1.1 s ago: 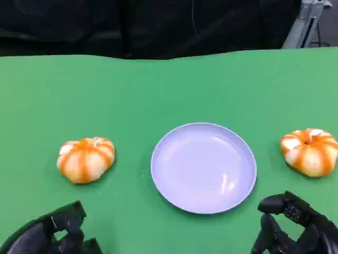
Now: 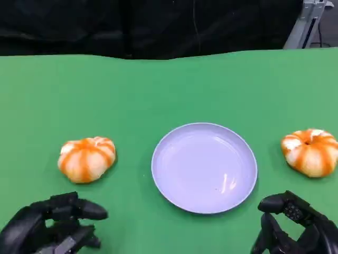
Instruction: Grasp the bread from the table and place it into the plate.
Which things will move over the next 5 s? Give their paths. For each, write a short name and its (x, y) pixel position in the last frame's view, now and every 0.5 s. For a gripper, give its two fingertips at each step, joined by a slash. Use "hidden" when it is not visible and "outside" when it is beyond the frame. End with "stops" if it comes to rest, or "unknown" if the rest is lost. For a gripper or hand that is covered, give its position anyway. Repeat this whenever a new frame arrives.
orange-striped bread roll: (86, 160) (86, 160) (86, 160) (86, 160) (86, 160) (86, 160) (94, 154) (115, 141) (135, 127) (169, 136) (202, 157)
left gripper: (98, 244)/(106, 214) (91, 215)/(101, 172) (83, 185)/(97, 129) (83, 186)/(97, 134) (86, 184)/(101, 137) (87, 182)/(99, 140) (95, 176)/(105, 137) (118, 161)/(124, 124) (141, 146)/(143, 111) (174, 155)/(178, 121) (203, 177)/(213, 141)

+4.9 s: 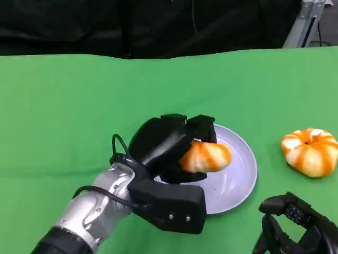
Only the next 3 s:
orange-striped bread roll: (203, 156) (196, 160) (192, 164) (190, 167) (189, 171) stops
left gripper: (205, 176)/(213, 141) (198, 183)/(210, 138) (183, 195)/(194, 146) (158, 212)/(161, 172) (133, 230)/(128, 198) (84, 243)/(70, 213) (71, 243)/(56, 214)

